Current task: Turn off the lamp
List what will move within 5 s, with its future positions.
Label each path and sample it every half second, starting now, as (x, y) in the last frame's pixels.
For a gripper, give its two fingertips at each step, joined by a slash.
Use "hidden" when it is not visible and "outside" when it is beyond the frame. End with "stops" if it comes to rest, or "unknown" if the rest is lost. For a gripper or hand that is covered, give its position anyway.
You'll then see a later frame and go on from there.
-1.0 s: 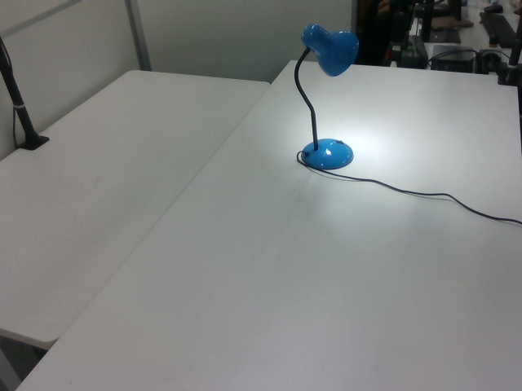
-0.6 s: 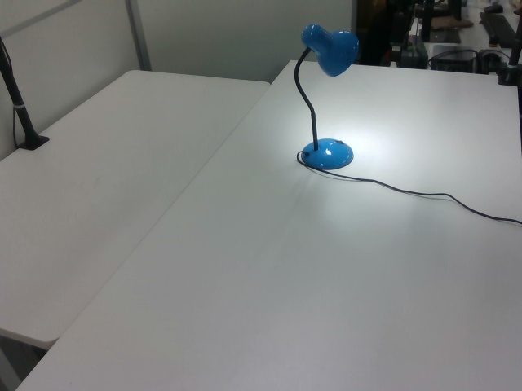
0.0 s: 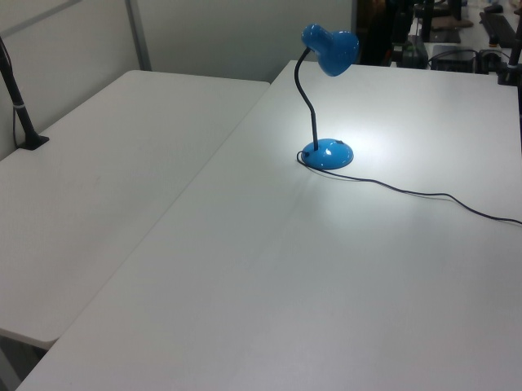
gripper: (401, 48)/(397, 61) (399, 54)/(406, 67) (380, 88)/(379, 94) (359, 116)/(359, 116) (346, 131)/(346, 132) (340, 139)/(340, 139) (338, 141)/(338, 141) (339, 141)/(339, 141) (345, 143)/(345, 143) (395, 112)/(393, 115) (421, 59)/(418, 71)

